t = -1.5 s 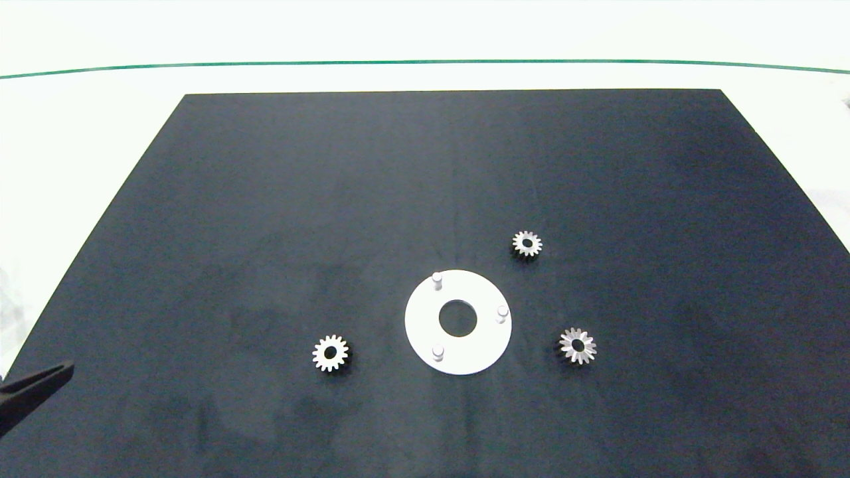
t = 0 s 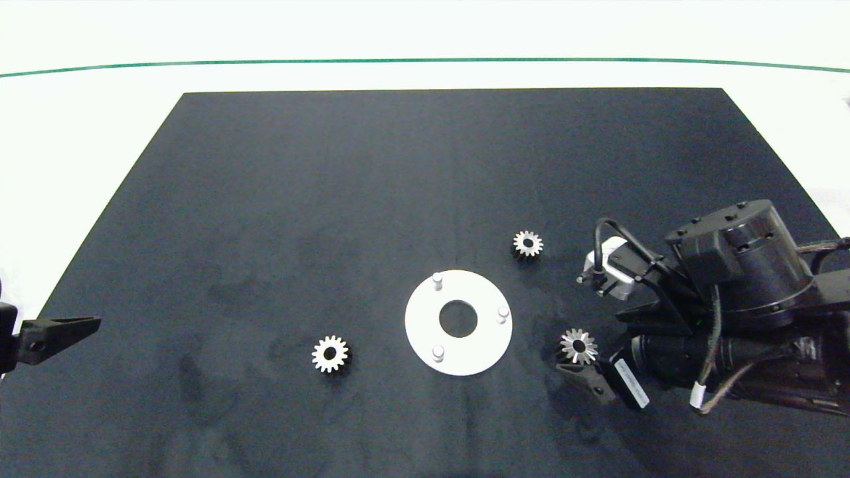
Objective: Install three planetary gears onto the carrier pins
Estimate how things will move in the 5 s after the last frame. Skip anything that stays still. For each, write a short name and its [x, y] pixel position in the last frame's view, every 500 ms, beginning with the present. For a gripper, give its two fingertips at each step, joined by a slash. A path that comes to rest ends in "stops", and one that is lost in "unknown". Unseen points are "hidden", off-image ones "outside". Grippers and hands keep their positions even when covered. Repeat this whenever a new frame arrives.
silver planetary gear: [576, 348] [576, 348] [576, 348] [576, 347] [576, 345] [580, 336] [574, 314] [549, 310] [524, 305] [508, 305] [503, 308]
robot's right gripper: [560, 357]/[617, 309] [555, 364]/[606, 318] [555, 361]/[597, 324] [557, 358]/[590, 329] [567, 352]/[592, 331] [578, 349]/[595, 335] [575, 312]/[586, 303] [540, 296]/[551, 286] [516, 306]/[526, 296] [508, 305]/[518, 295] [504, 310]/[514, 300]

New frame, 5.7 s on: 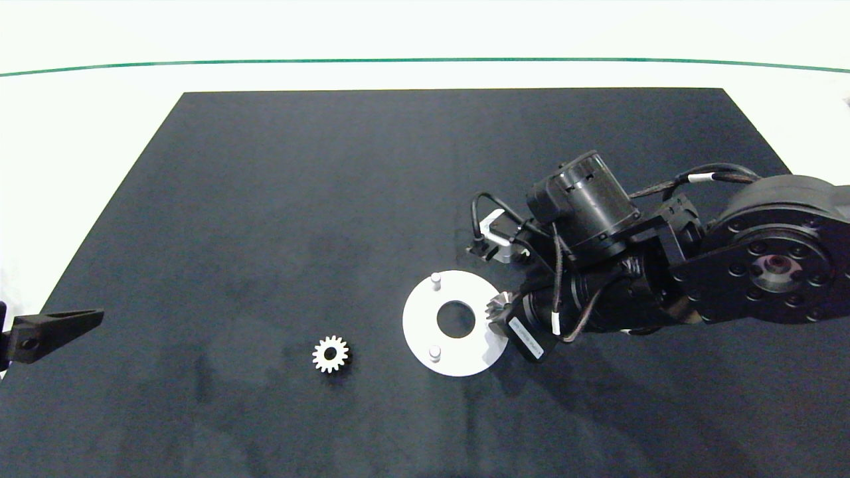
robot's right gripper: [504, 313]/[514, 302] [492, 343]/[540, 289] [500, 321]/[553, 266] [498, 220]/[563, 190] [516, 237]/[576, 209] [512, 247]/[570, 220] [502, 246]/[559, 221] [502, 253]/[555, 230] [506, 250]/[551, 231] [512, 247]/[548, 231] [517, 248]/[543, 237]

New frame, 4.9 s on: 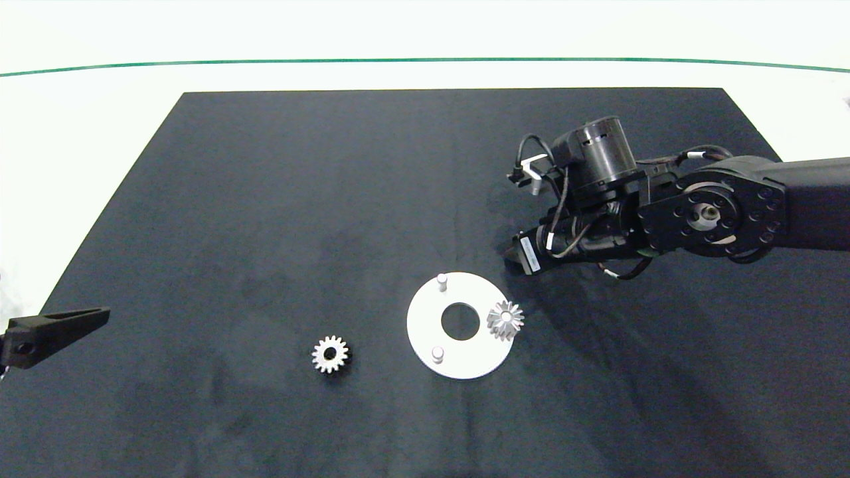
silver planetary gear: hidden hidden [518, 239] [487, 249] [455, 260] [431, 268] [434, 267] [438, 269] [443, 271] [444, 272] [447, 282]
robot's right gripper: [516, 248]/[544, 236] [518, 245]/[538, 237] [515, 239]/[527, 234] [480, 231]/[492, 225] [441, 252]/[453, 244] [429, 269]/[440, 261] [432, 267]/[443, 259] [439, 272]/[450, 264] [443, 271]/[454, 263] [442, 272]/[453, 265] [424, 295]/[481, 256]

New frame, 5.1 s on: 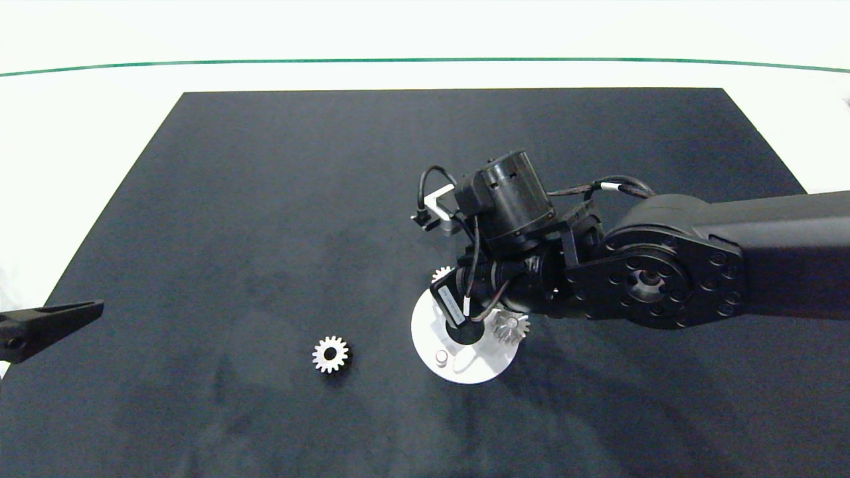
robot's left gripper: outside/[95, 305] outside/[94, 300] [73, 275]/[164, 320] [156, 313]/[220, 384] [246, 308]/[297, 376] [295, 310]/[341, 373] [306, 318]/[351, 382] [322, 322]/[364, 382] [324, 329]/[359, 378] [323, 334]/[350, 373] [324, 341]/[345, 370]
robot's right gripper: [426, 293]/[484, 255] [447, 272]/[511, 233] [584, 292]/[664, 240] [716, 273]/[808, 225] [728, 255]/[822, 210] [729, 255]/[824, 209] [725, 258]/[819, 212] [723, 259]/[816, 213] [718, 262]/[811, 216] stops

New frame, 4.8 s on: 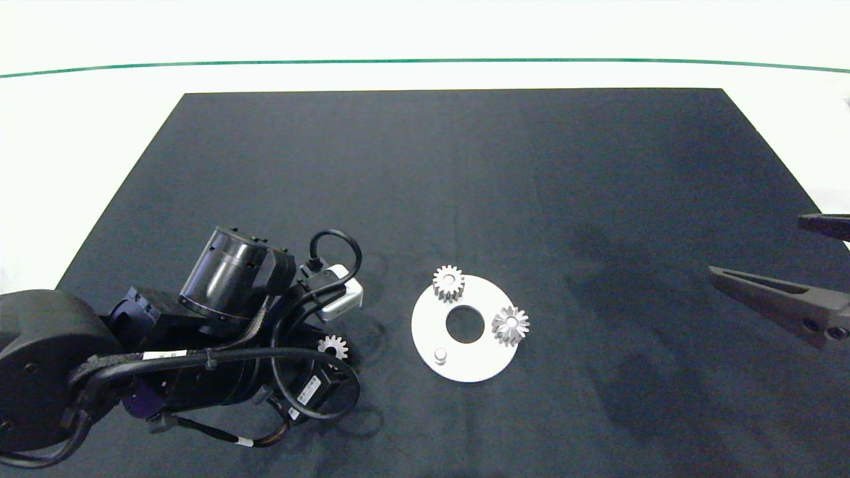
silver planetary gear: [331, 355] [331, 355] [331, 356] [368, 346] [406, 337] [426, 348] [439, 347] stops
robot's left gripper: [323, 339]/[347, 373] [326, 339]/[343, 363] [328, 348]/[338, 362] [350, 345]/[356, 354] [413, 321]/[420, 331] [424, 344]/[430, 355] [439, 338]/[446, 350] stops
robot's right gripper: [717, 263]/[810, 217] [724, 265]/[816, 217] [724, 273]/[816, 223] [741, 279]/[834, 225] [776, 271]/outside [783, 269]/outside [788, 268]/outside [790, 268]/outside [800, 267]/outside [812, 263]/outside [809, 265]/outside

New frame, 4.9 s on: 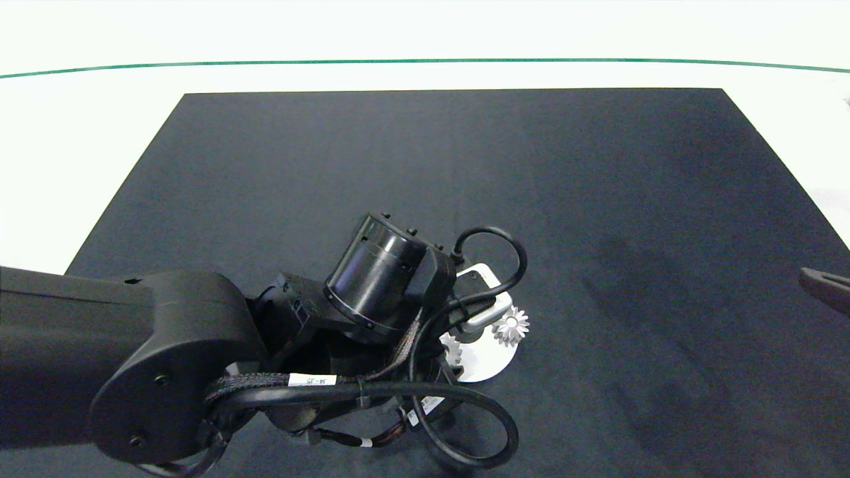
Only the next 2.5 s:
robot's left gripper: [442, 343]/[448, 354] [442, 341]/[448, 352] [435, 337]/[441, 348] [417, 306]/[463, 382] [391, 281]/[442, 352] [90, 206]/[192, 236]
robot's right gripper: [810, 264]/outside [807, 266]/outside [806, 267]/outside [809, 267]/outside [806, 267]/outside [815, 305]/outside

